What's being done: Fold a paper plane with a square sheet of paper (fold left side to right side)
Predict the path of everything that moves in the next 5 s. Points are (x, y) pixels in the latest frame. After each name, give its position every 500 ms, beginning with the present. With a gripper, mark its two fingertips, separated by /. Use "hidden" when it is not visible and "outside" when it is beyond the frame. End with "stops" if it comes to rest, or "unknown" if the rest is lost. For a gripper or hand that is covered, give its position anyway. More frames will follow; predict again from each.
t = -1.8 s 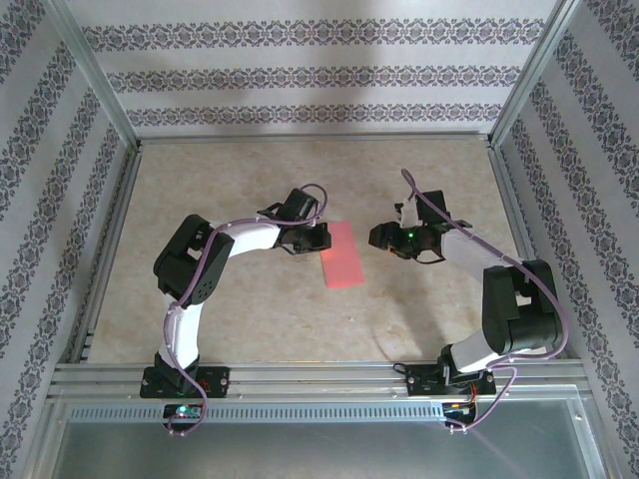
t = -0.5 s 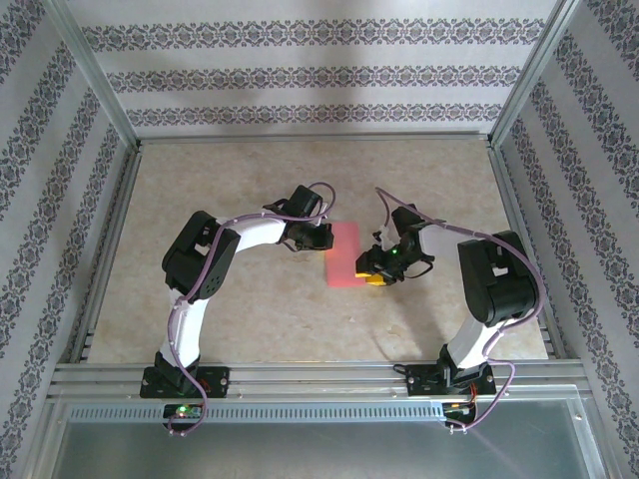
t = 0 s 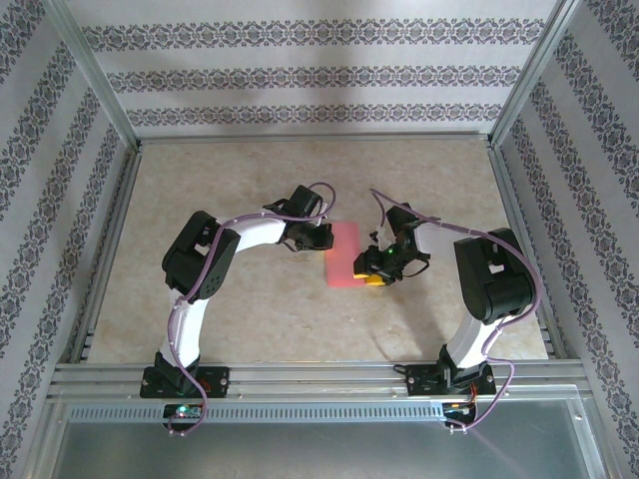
robot's left gripper: (330, 246)/(331, 246) (330, 246)/(331, 246) (330, 246)/(331, 246) (330, 246)/(331, 246) (329, 247)/(330, 247) (327, 248)/(329, 248) (329, 263)/(330, 263) (327, 263)/(328, 263) (325, 260)/(326, 260) (324, 264)/(325, 264) (324, 265)/(325, 265)
robot's right gripper: (355, 276)/(367, 282) (352, 277)/(365, 282) (345, 268)/(356, 274) (349, 268)/(361, 274) (353, 265)/(365, 271) (355, 267)/(367, 272) (357, 267)/(369, 273) (357, 267)/(369, 273) (357, 267)/(369, 273) (357, 268)/(369, 273) (355, 272)/(367, 277)

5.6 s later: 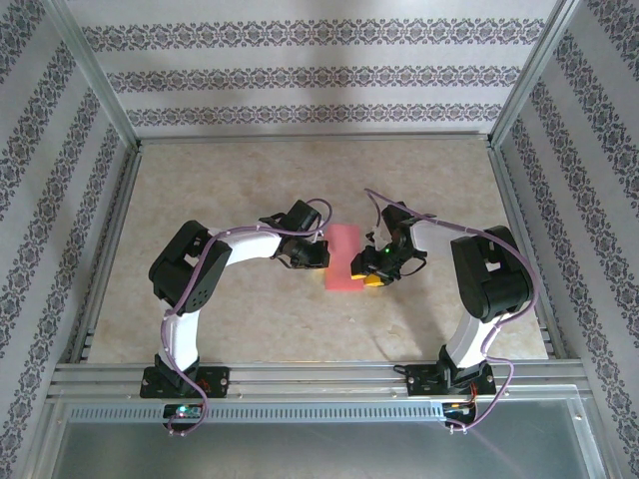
robot's left gripper: (326, 266)/(327, 266) (326, 266)/(327, 266) (326, 266)/(327, 266) (326, 266)/(327, 265) (326, 265)/(328, 265) (318, 261)/(333, 264) (357, 280)/(373, 298) (355, 278)/(361, 285) (357, 286)/(357, 286) (352, 277)/(352, 277) (359, 272)/(360, 272)
robot's right gripper: (352, 278)/(364, 283) (350, 273)/(361, 280) (347, 266)/(358, 273) (347, 255)/(357, 262) (353, 248)/(356, 250) (356, 248)/(356, 248) (357, 251)/(357, 252) (357, 252)/(358, 252) (361, 235)/(370, 241) (386, 264)/(387, 265) (366, 288)/(366, 288)

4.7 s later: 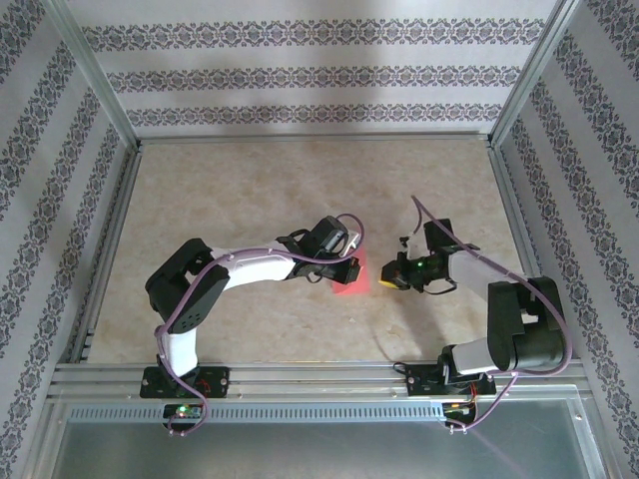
robot's left gripper: (357, 274)/(357, 274) (359, 273)/(359, 273) (351, 273)/(352, 273) (347, 270)/(347, 270) (340, 275)/(341, 275) (336, 275)/(336, 275) (333, 272)/(333, 272) stops
robot's right gripper: (379, 280)/(379, 280) (364, 289)/(365, 289) stops

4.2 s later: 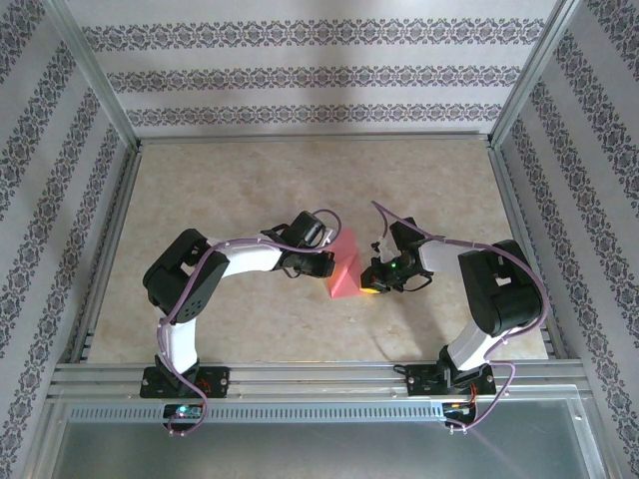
robot's left gripper: (331, 271)/(331, 271) (330, 269)/(331, 270) (331, 269)/(331, 269) (331, 269)/(331, 269) (332, 268)/(332, 268) (333, 268)/(333, 268) (330, 266)/(334, 267) (328, 255)/(332, 256) (337, 283)/(339, 283) (339, 287)/(340, 287) (338, 290)/(340, 290)
robot's right gripper: (360, 289)/(361, 289) (360, 289)/(360, 289) (359, 286)/(362, 288) (347, 264)/(347, 265) (341, 265)/(342, 266) (344, 270)/(345, 270) stops

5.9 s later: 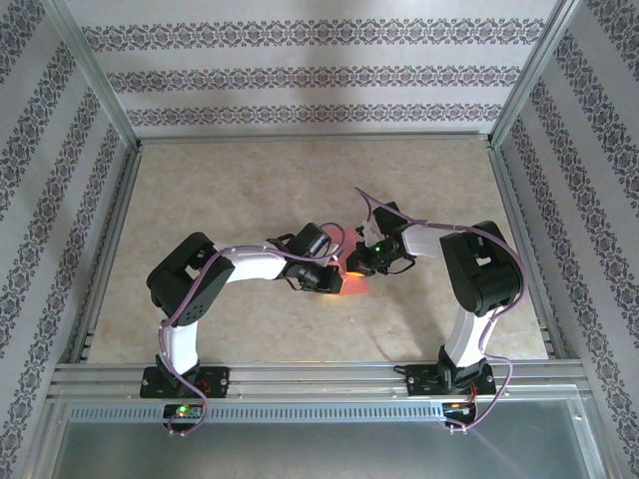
robot's right gripper: (346, 272)/(346, 273) (346, 273)/(346, 273) (346, 273)/(347, 273) (346, 274)/(346, 274) (346, 274)/(346, 274) (346, 273)/(346, 273) (346, 266)/(346, 266) (344, 273)/(345, 273) (347, 271)/(347, 271) (362, 255)/(363, 255) (364, 247)/(365, 247)

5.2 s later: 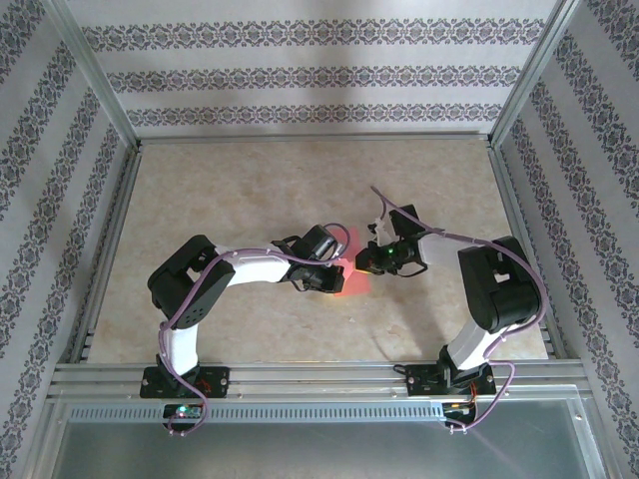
robot's left gripper: (340, 288)/(340, 288) (340, 288)/(340, 288) (340, 288)/(340, 289) (342, 285)/(343, 285) (349, 280)/(349, 280) (349, 280)/(349, 280) (347, 281)/(347, 281) (335, 291)/(335, 291) (317, 268)/(325, 268) (325, 260)/(333, 259) (327, 255)/(327, 255)
robot's right gripper: (354, 267)/(355, 267) (347, 270)/(348, 270) (350, 265)/(351, 265) (351, 265)/(352, 265) (350, 265)/(351, 265) (350, 265)/(350, 265) (350, 265)/(350, 265) (348, 265)/(348, 266) (351, 244)/(359, 248) (363, 246)/(378, 253) (356, 253)/(370, 260)

